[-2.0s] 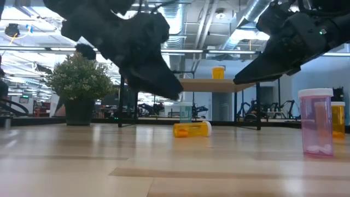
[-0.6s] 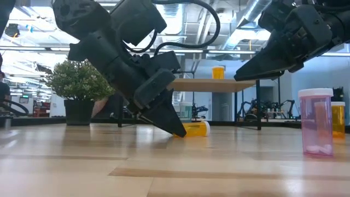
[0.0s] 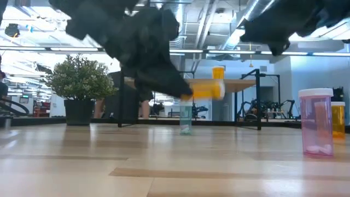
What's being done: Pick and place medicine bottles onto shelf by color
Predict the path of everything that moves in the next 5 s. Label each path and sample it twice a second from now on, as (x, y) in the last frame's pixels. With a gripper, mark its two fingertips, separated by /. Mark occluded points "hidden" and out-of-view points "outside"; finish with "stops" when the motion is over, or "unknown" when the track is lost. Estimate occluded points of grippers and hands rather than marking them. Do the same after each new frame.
small orange pill bottle: (203, 90) (215, 2) hidden hidden hidden hidden hidden hidden hidden hidden (208, 19)
robot's left gripper: (190, 96)/(191, 93) (212, 8)/outside outside outside outside outside outside outside outside (211, 9)/outside (206, 44)/(209, 31)
robot's right gripper: (248, 26)/(243, 37) outside outside outside outside outside outside outside outside outside (213, 3)/(214, 9)

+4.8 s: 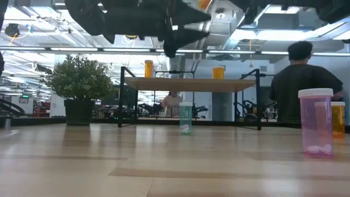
small orange pill bottle: (205, 1) (212, 45) (219, 62) (222, 72) stops
robot's left gripper: (208, 34)/(211, 20) (206, 46)/(209, 33) (206, 45)/(209, 33) (206, 45)/(209, 32) (206, 44)/(209, 31) (207, 43)/(209, 30) (208, 36)/(210, 22) (216, 14)/outside outside (220, 8)/outside (219, 9)/outside
robot's right gripper: outside (215, 37)/(219, 39) (221, 59)/(226, 61) (220, 63)/(225, 65) (219, 63)/(226, 65) (227, 53)/(234, 55) (272, 45)/(274, 54) (295, 48)/(293, 60) (306, 49)/(305, 59) (327, 72)/(326, 77) (327, 91)/(325, 91)

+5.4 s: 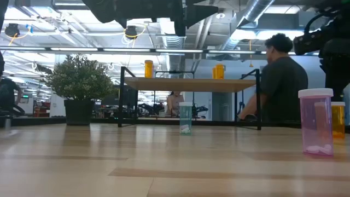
large orange pill bottle: (336, 120) (336, 120) (336, 120) (334, 115) (293, 80) (231, 31) (220, 32) (233, 45) (233, 57) (234, 68) (232, 67)
robot's left gripper: (218, 8)/outside (218, 13)/outside (218, 14)/outside (218, 15)/(221, 1) (202, 4)/outside (189, 7)/outside (187, 10)/outside (185, 11)/outside outside outside outside
robot's right gripper: (328, 99)/(329, 98) (325, 101)/(326, 100) (326, 108)/(328, 105) (328, 107)/(329, 105) (291, 69)/(293, 73) (233, 20)/(238, 27) (221, 22)/(226, 27) (232, 36)/(236, 39) (234, 53)/(237, 54) (233, 60)/(237, 61) (231, 59)/(234, 61)

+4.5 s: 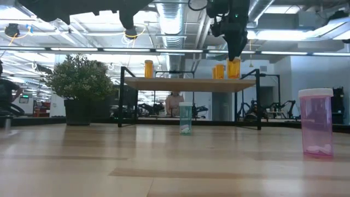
robot's left gripper: outside outside outside outside outside outside outside outside outside outside (166, 11)/outside
robot's right gripper: (233, 60)/(237, 61) (231, 59)/(234, 61) (231, 59)/(234, 61) (233, 59)/(236, 61) (231, 59)/(234, 61) (234, 65)/(238, 67) (233, 65)/(237, 67) (235, 61)/(239, 64) (244, 22)/(250, 28) outside/(258, 3) outside/(259, 21)

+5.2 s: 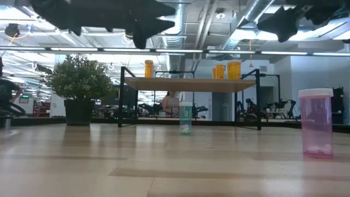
teal pill bottle: (186, 119) (186, 119) (186, 119) (186, 119) (186, 119) (186, 119) (188, 111) (191, 91) (194, 71) (188, 59) (176, 62)
robot's left gripper: (175, 23)/(175, 12) (181, 35)/(182, 24) (179, 38)/(180, 26) (171, 61)/(173, 53) (178, 95)/(183, 91) (181, 104)/(186, 102) (188, 118)/(194, 117) (192, 116)/(196, 115) (198, 95)/(203, 94) (189, 48)/(194, 47) (174, 57)/(179, 57)
robot's right gripper: (285, 3)/(259, 29) (252, 21)/(240, 38) outside/(248, 19) (261, 13)/(242, 30) stops

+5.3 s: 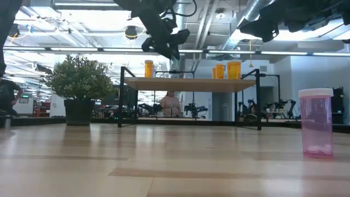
teal pill bottle: (175, 65) (175, 70) (175, 75) stops
robot's left gripper: (174, 59)/(178, 59) (178, 64)/(181, 63) (176, 70)/(178, 70) (177, 76)/(179, 75) (177, 78)/(179, 78) (176, 79)/(178, 78) (177, 77)/(180, 76) (178, 63)/(181, 61) (168, 46)/(168, 42) (115, 31)/(113, 22) (12, 50)/outside
robot's right gripper: (261, 15)/(242, 31) (261, 13)/(242, 30) (260, 12)/(241, 29) (254, 16)/(239, 32) (254, 17)/(239, 32) (254, 17)/(239, 32) (254, 17)/(239, 32) (254, 17)/(239, 33) (255, 11)/(239, 28) (259, 3)/(240, 21) outside/(239, 10)

